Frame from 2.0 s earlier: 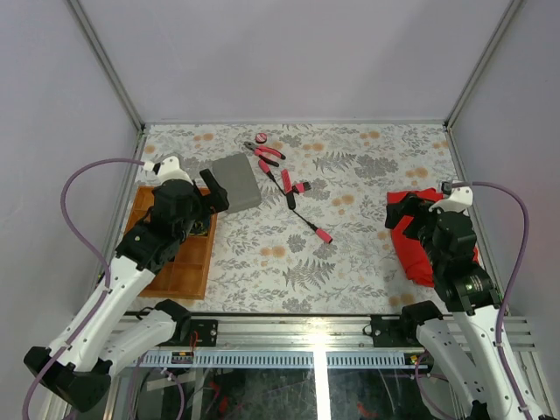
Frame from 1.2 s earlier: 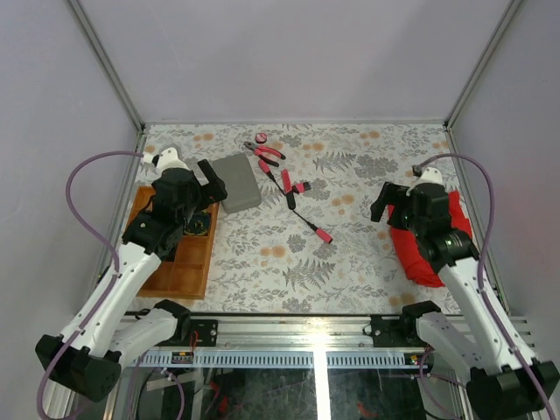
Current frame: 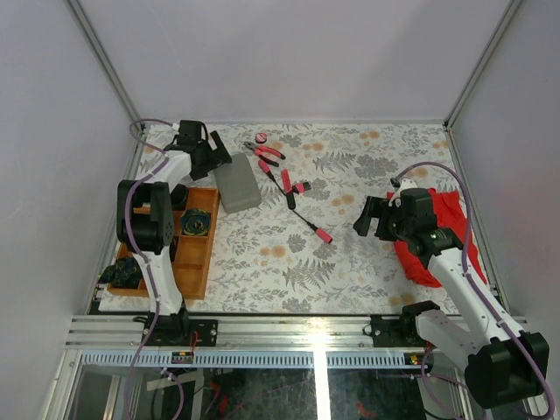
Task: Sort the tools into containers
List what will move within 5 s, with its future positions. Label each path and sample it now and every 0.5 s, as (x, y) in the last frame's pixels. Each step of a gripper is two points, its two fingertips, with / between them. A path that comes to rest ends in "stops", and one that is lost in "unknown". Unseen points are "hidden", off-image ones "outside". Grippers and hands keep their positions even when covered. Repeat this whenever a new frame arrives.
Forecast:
grey plastic tool case: (236, 183) (239, 183) (252, 188) (266, 205) (285, 235) (291, 252) stops
robot's left gripper: (203, 173)/(225, 159) (214, 175)/(230, 166) (230, 186)/(244, 179) (240, 208)/(253, 203) (263, 238)/(276, 235) (256, 251)/(277, 248) (238, 227)/(267, 220) (233, 231)/(262, 223) (242, 230)/(271, 225) (242, 234)/(270, 228) (244, 240)/(270, 235)
robot's right gripper: (355, 225)/(382, 228) (353, 228)/(379, 231) (353, 229)/(378, 232) (352, 232)/(376, 234) (352, 234)/(375, 236) (352, 234)/(377, 236) (357, 225)/(383, 228) (353, 224)/(378, 230) (339, 226)/(362, 232) (310, 232)/(332, 234) (296, 245)/(315, 246)

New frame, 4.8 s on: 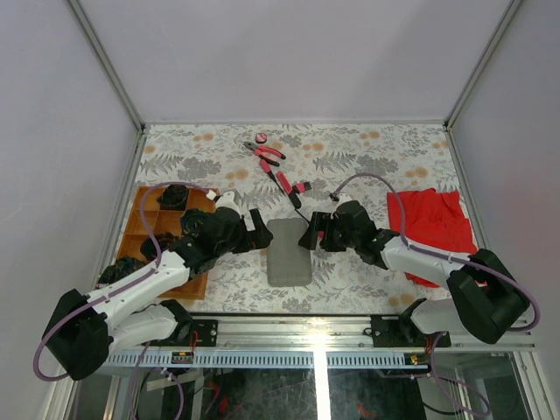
robot's left gripper: (243, 239)/(270, 234) (244, 240)/(270, 236) (244, 243)/(269, 238) (246, 245)/(269, 239) (251, 248)/(273, 242) (267, 258)/(284, 252) (276, 256)/(284, 253) (270, 247)/(280, 246) (268, 244)/(280, 245) (281, 245)/(293, 251) (279, 243)/(289, 254)
robot's right gripper: (299, 241)/(319, 242) (292, 246)/(311, 246) (292, 247)/(307, 248) (292, 248)/(305, 250) (298, 248)/(307, 252) (299, 247)/(307, 252) (300, 248)/(308, 253) (306, 241)/(323, 243) (333, 229)/(357, 230) (343, 224)/(370, 224) (341, 222)/(367, 213)

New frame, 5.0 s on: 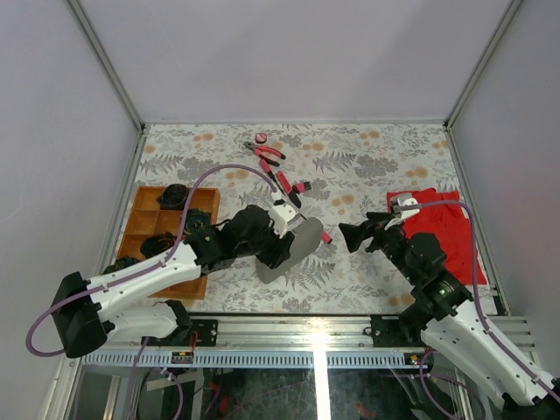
grey plastic tool case: (289, 249) (285, 254) (283, 258) (285, 262) (285, 265) (286, 267) (286, 268) (287, 270) stops
robot's left gripper: (279, 243)/(289, 254) (276, 248)/(283, 261) (273, 252)/(279, 267) (276, 256)/(280, 271) (276, 261)/(279, 277) (276, 263)/(279, 279) (275, 262)/(278, 278) (275, 252)/(281, 278) (270, 240)/(284, 271) (251, 230)/(279, 241) (239, 234)/(269, 236)
robot's right gripper: (340, 223)/(365, 213) (323, 243)/(342, 220) (320, 259)/(328, 225) (313, 273)/(309, 239) (303, 274)/(298, 243) (301, 276)/(297, 253) (300, 274)/(297, 256) (307, 273)/(305, 256) (312, 274)/(309, 257) (307, 275)/(304, 258) (309, 278)/(305, 257)

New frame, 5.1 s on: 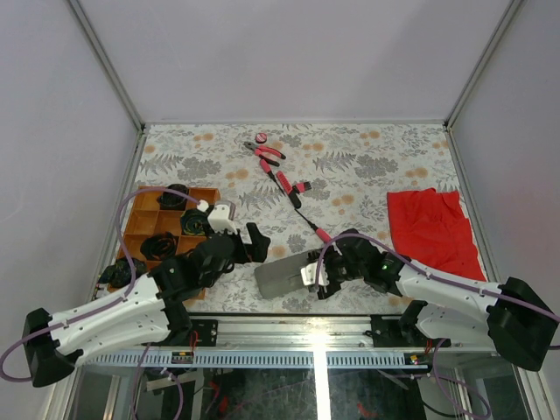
robot's left gripper: (239, 237)/(268, 238) (237, 238)/(268, 239) (232, 236)/(262, 234) (240, 245)/(269, 244) (241, 269)/(269, 262) (244, 283)/(271, 273) (246, 290)/(271, 280) (257, 287)/(277, 279) (252, 271)/(268, 263) (248, 257)/(265, 249) (239, 258)/(262, 249)
robot's right gripper: (313, 283)/(307, 259) (315, 289)/(308, 261) (308, 275)/(313, 251) (312, 264)/(330, 249) (314, 259)/(337, 248) (314, 255)/(337, 248) (313, 251)/(334, 248) (310, 260)/(328, 257) (308, 258)/(323, 257) (304, 252)/(318, 253) (304, 245)/(323, 244)

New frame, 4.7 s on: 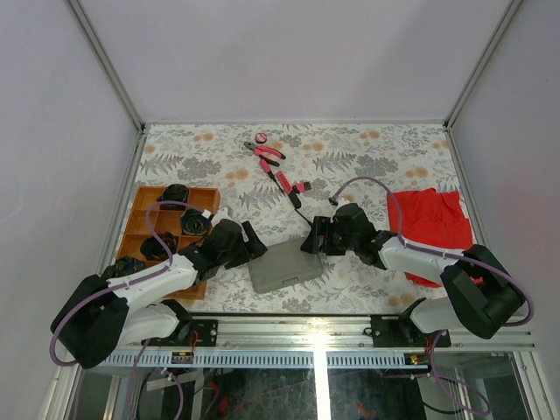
grey plastic tool case: (284, 266) (286, 265) (286, 264) (285, 259) (285, 256) (285, 256) (285, 256) (287, 256) (288, 255) stops
robot's left gripper: (244, 255)/(264, 247) (239, 262)/(263, 251) (249, 274)/(269, 265) (251, 254)/(272, 246) (244, 246)/(269, 238) (245, 255)/(270, 249) (248, 259)/(269, 254) (252, 257)/(268, 253) (255, 255)/(268, 252) stops
robot's right gripper: (302, 247)/(319, 248) (305, 248)/(323, 246) (306, 256)/(322, 255) (305, 248)/(320, 249) (307, 243)/(326, 241) (308, 244)/(325, 236) (291, 277)/(300, 254) (293, 286)/(294, 267) (290, 287)/(290, 271) (289, 294)/(289, 279) (290, 288)/(290, 273)

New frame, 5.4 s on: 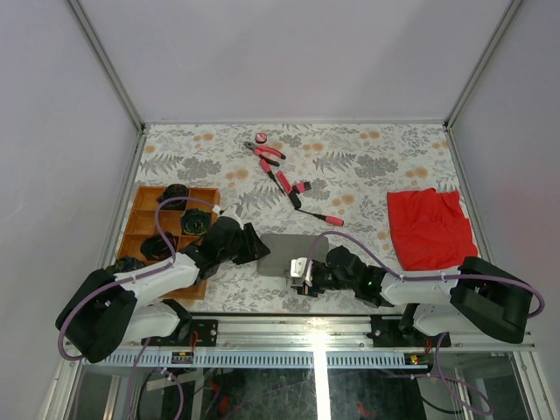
robot's left gripper: (258, 253)/(268, 250) (259, 252)/(269, 250) (260, 253)/(270, 250) (261, 252)/(270, 250) (261, 252)/(270, 250) (261, 252)/(270, 250) (261, 252)/(270, 250) (261, 252)/(270, 250) (259, 252)/(269, 249) (248, 255)/(265, 250) (233, 261)/(254, 255)
robot's right gripper: (291, 286)/(292, 271) (290, 287)/(291, 275) (290, 295)/(289, 288) (298, 308)/(297, 298) (300, 295)/(300, 279) (293, 296)/(293, 278) (291, 297)/(290, 282) (290, 300)/(289, 284) (287, 279)/(294, 255) (299, 243)/(320, 228) (308, 234)/(331, 223)

